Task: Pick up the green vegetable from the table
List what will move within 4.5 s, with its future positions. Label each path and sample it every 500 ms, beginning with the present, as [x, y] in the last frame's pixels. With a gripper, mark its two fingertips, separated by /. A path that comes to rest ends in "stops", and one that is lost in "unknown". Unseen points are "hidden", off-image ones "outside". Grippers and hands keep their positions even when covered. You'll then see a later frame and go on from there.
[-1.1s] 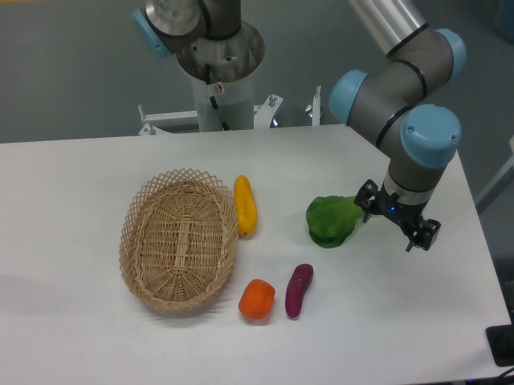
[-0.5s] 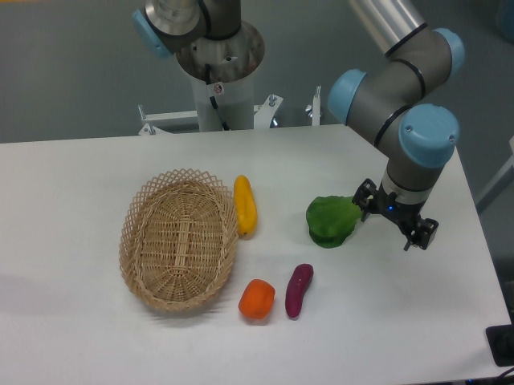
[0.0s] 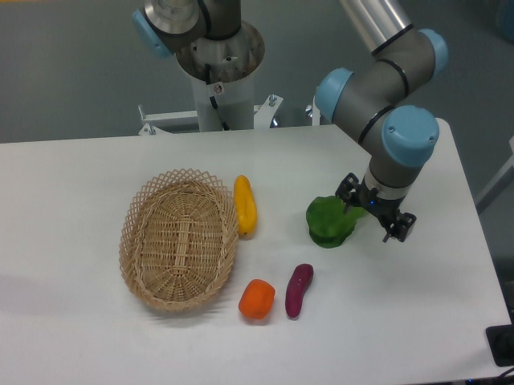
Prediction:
green leafy vegetable: [335, 220] [335, 220] [335, 220] [335, 220] [334, 219] [335, 220] [345, 224] [356, 231] [362, 239] [362, 243]
gripper: [383, 237]/[347, 211] [369, 232]/[337, 205] [368, 223]/[339, 195] [368, 218]/[340, 190] [365, 222]/[337, 195] [355, 216]/[346, 209] [365, 214]/[359, 210] [379, 219]/[372, 215] [383, 230]/[375, 225] [383, 231]/[375, 226]

